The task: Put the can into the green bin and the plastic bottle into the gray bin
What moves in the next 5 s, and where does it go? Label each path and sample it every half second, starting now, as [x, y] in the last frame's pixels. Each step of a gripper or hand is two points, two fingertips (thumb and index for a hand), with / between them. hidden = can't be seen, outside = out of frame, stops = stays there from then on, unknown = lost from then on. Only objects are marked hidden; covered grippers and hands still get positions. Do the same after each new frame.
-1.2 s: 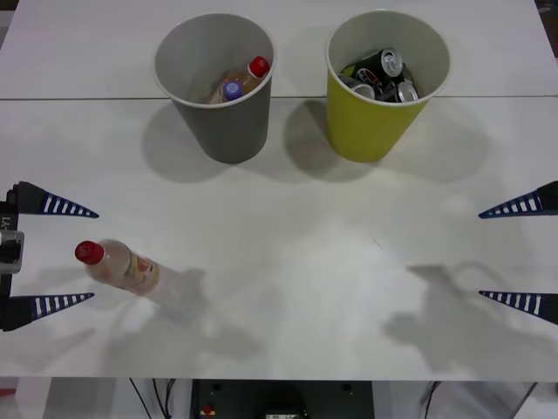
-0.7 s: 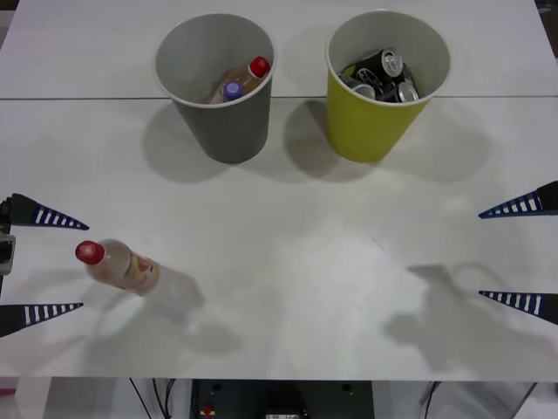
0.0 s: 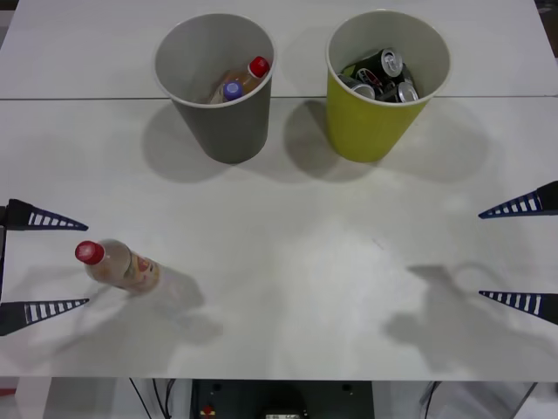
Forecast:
plastic bottle with red cap and fruit label: [120, 266] [120, 266] [120, 266] [120, 266] [120, 266] [120, 264] [120, 261] [116, 252] [99, 227] [79, 191] [75, 139]
robot's left gripper: [84, 300]/[83, 234] [97, 304]/[91, 242] [117, 302]/[103, 245] [132, 297]/[115, 243] [144, 292]/[125, 240] [143, 276]/[132, 247] [140, 269]/[136, 256] [139, 259]/[135, 247] [122, 237]/[119, 225] [98, 209]/[94, 198] [93, 156]/[87, 147]

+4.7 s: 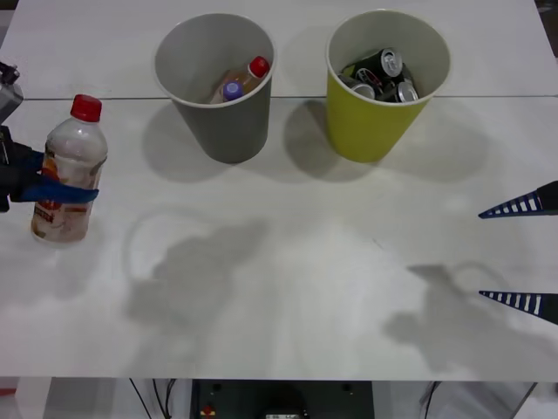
plastic bottle with red cap and fruit label: [70, 173] [81, 108] [114, 35] [157, 3] [183, 29] [210, 54] [216, 59] stops
human hand: outside outside outside outside outside outside outside outside [338, 412]/[341, 395] [310, 414]/[304, 401] [284, 414]/[269, 402]
robot's left gripper: [91, 189]/[86, 179] [105, 119]/[97, 110] [137, 33]/[127, 24] outside outside outside [177, 32]/outside [100, 122]/[86, 74] [60, 186]/[56, 125] [38, 234]/[43, 168] [45, 279]/[51, 208]

